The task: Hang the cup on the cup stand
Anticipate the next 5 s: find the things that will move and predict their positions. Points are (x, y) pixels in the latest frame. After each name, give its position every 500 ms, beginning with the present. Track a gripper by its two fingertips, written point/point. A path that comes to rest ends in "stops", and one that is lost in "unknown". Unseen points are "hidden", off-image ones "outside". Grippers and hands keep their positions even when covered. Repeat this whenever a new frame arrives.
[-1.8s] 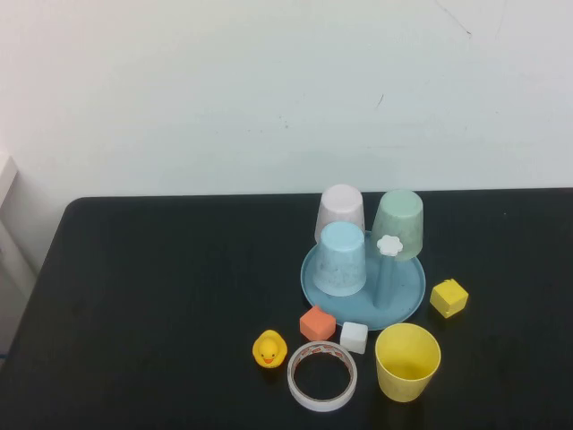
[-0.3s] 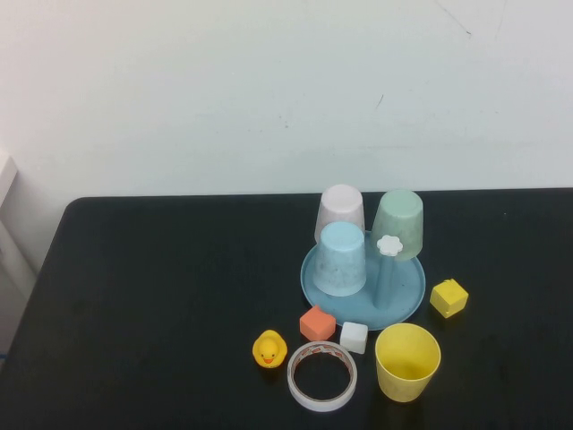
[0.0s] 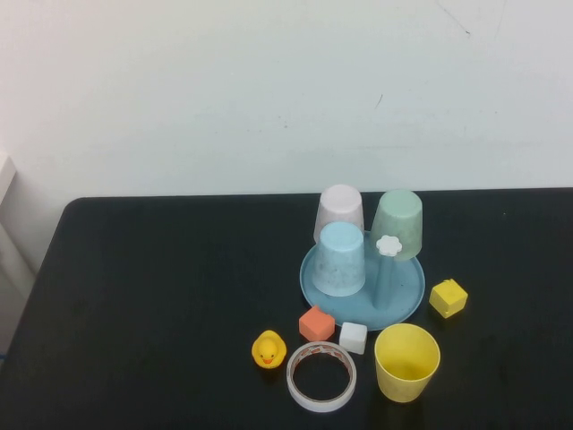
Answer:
yellow plastic cup: (407, 361) (407, 361) (407, 361) (407, 361) (407, 361) (403, 362) (395, 365) (395, 365) (396, 364) (401, 358) (392, 329)
robot's left gripper: outside (45, 340)/(45, 340) (184, 281)/(184, 281) (345, 322)/(345, 322) (388, 329)/(425, 353) (387, 362)/(398, 369) (398, 309)/(399, 309) (381, 329)/(387, 334) (377, 343)/(416, 368) (389, 369)/(391, 371) (395, 324)/(396, 324)

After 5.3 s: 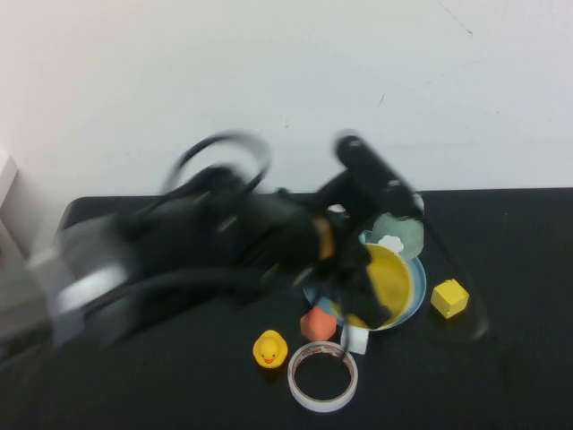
yellow plastic cup: (372, 285) (350, 245) (358, 249) (358, 251) (353, 248) (351, 249) (349, 252) (349, 258) (328, 265) (297, 250) (265, 226)
robot's left gripper: (371, 266)/(372, 267) (334, 203)/(335, 205) (366, 211)/(367, 212) (358, 204)/(359, 205) (357, 203)/(358, 204) (357, 204)/(358, 205) (351, 205)/(351, 206) (361, 225)/(362, 226) (353, 208)/(364, 240) (335, 199)/(345, 224) (292, 158)/(296, 164)
robot's right gripper: outside outside (466, 269)/(467, 329) (380, 218)/(390, 274) (362, 199)/(374, 256) (356, 200)/(368, 258) (349, 209)/(361, 265) (350, 216)/(363, 269) (344, 232)/(352, 262) (346, 248)/(346, 248) (341, 252)/(341, 252)

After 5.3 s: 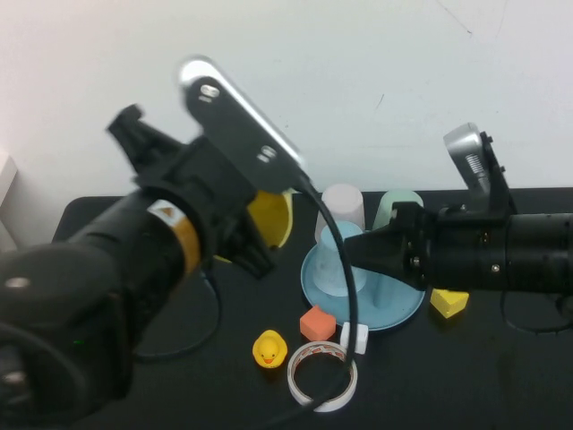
yellow plastic cup: (248, 212) (220, 225) (192, 237) (202, 255) (236, 279) (261, 249) (276, 231) (277, 231) (278, 231) (278, 231) (275, 225)
robot's left gripper: (252, 153)/(257, 157) (235, 103)/(240, 108) (211, 174)/(214, 179) (255, 203)/(257, 209) (275, 233)/(275, 238) (304, 192)/(304, 197) (318, 188)/(318, 193) (315, 187)/(315, 191) (314, 187)/(314, 191) (313, 186)/(312, 190) (303, 177)/(303, 181)
robot's right gripper: (346, 249)/(346, 250) (298, 261)/(306, 273) (267, 184)/(286, 241) (269, 170)/(289, 227) (269, 170)/(288, 227) (268, 177)/(288, 233) (273, 180)/(293, 234) (275, 181)/(291, 232) (275, 181)/(291, 231) (275, 180)/(291, 228) (274, 163)/(293, 212)

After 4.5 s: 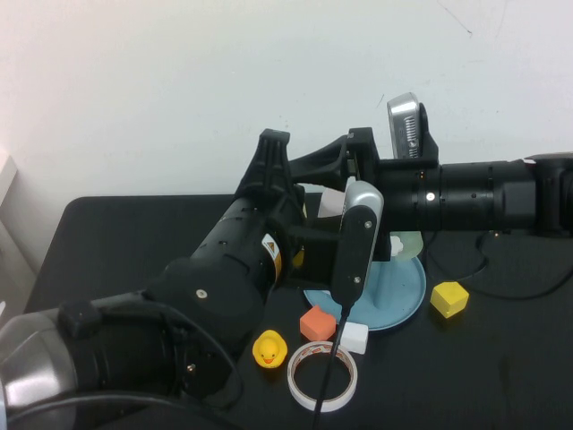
yellow plastic cup: (278, 231) (275, 225) (263, 201) (247, 167) (218, 191) (185, 240) (164, 225) (149, 205) (123, 214) (155, 291) (197, 347)
robot's left gripper: (313, 186)/(312, 190) (303, 177)/(303, 181) (267, 160)/(270, 165) (241, 103)/(247, 105) (181, 160)/(186, 160) (192, 264)/(197, 264) (188, 238)/(191, 237) (181, 172)/(185, 173) (122, 188)/(126, 191) (149, 346)/(152, 347) (222, 346)/(224, 348)
robot's right gripper: (275, 180)/(291, 228) (274, 163)/(293, 212) (313, 127)/(325, 171) (355, 122)/(363, 145) (372, 195)/(376, 159) (312, 306)/(292, 248) (267, 271)/(252, 204) (229, 170)/(235, 145) (235, 185)/(243, 171) (254, 215)/(261, 205) (265, 232)/(271, 222)

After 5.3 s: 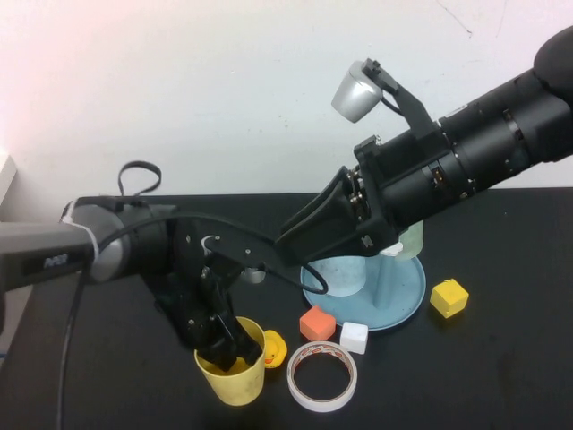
yellow plastic cup: (231, 360) (237, 363) (235, 376) (234, 381) (234, 383) (235, 383) (229, 333) (188, 231) (133, 168) (114, 140) (118, 143)
robot's left gripper: (238, 361)/(240, 363) (245, 358)/(247, 360) (237, 371)/(250, 380) (235, 364)/(256, 377) (226, 357)/(247, 370) (224, 369)/(240, 379) (229, 347)/(230, 348) (175, 195)/(176, 195) (95, 131)/(96, 131) (91, 115)/(92, 115) (94, 118)/(95, 118)
robot's right gripper: (278, 246)/(284, 234) (291, 213)/(296, 207) (371, 126)/(373, 124) (370, 125)/(372, 124) (369, 128)/(371, 127) (369, 131)/(370, 130) (368, 107)/(370, 106) (419, 67)/(421, 68) (337, 87)/(339, 92) (206, 100)/(227, 149) (202, 88)/(226, 137)

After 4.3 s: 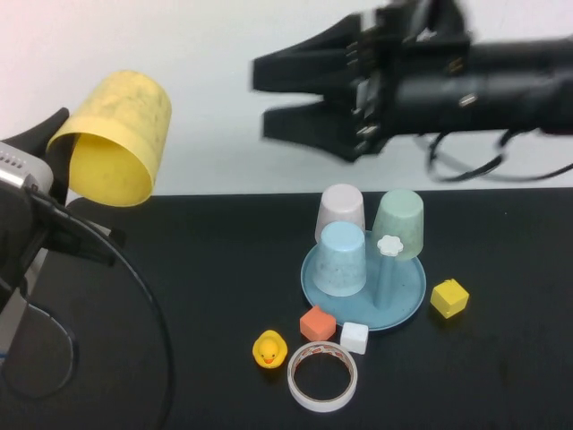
yellow plastic cup: (112, 139) (116, 142) (121, 144) (125, 150) (129, 156) (136, 154) (146, 151) (190, 110) (305, 82) (392, 132) (403, 177)
robot's left gripper: (86, 115)/(87, 115) (93, 117)/(94, 118) (96, 118)/(97, 119) (99, 122)/(100, 123) (109, 128)/(110, 128) (130, 128)/(131, 129) (131, 128)/(133, 129) (107, 131)/(152, 160) (73, 225)/(81, 229) (77, 299)/(77, 299) (77, 313)/(78, 313)
robot's right gripper: (248, 73)/(259, 120) (205, 88)/(228, 137) (191, 101)/(216, 151) (150, 77)/(178, 132) (134, 97)/(164, 152) (138, 97)/(166, 150) (138, 96)/(166, 148) (194, 40)/(217, 87) outside (390, 103)/(402, 63) (402, 175)/(426, 140)

